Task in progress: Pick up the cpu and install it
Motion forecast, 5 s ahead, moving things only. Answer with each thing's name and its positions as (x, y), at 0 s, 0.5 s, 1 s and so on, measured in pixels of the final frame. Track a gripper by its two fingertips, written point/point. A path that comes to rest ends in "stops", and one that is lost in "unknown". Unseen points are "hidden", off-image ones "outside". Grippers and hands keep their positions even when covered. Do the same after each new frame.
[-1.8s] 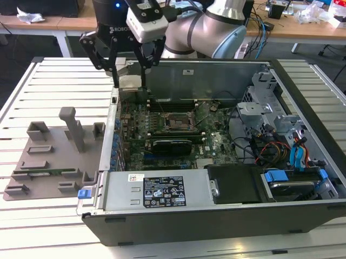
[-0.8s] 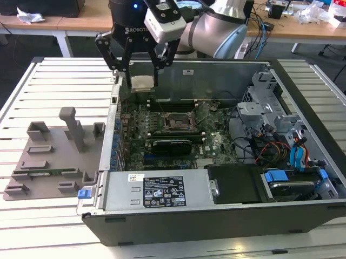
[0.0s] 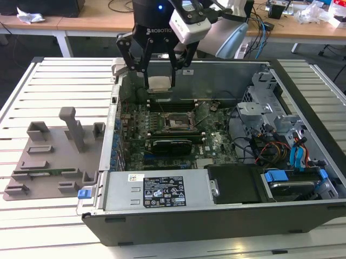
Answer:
silver CPU chip: (159, 84) (167, 85) (174, 85) (179, 86) (184, 87) (187, 93) (188, 98) (187, 102) (186, 103) stops
gripper: (169, 97)/(148, 99) (178, 97)/(157, 99) (184, 98)/(163, 99) (188, 98)/(167, 100) (192, 99)/(172, 101) (196, 104)/(176, 106) (196, 108)/(177, 110) (195, 112)/(176, 114) (194, 115)/(176, 117) stops

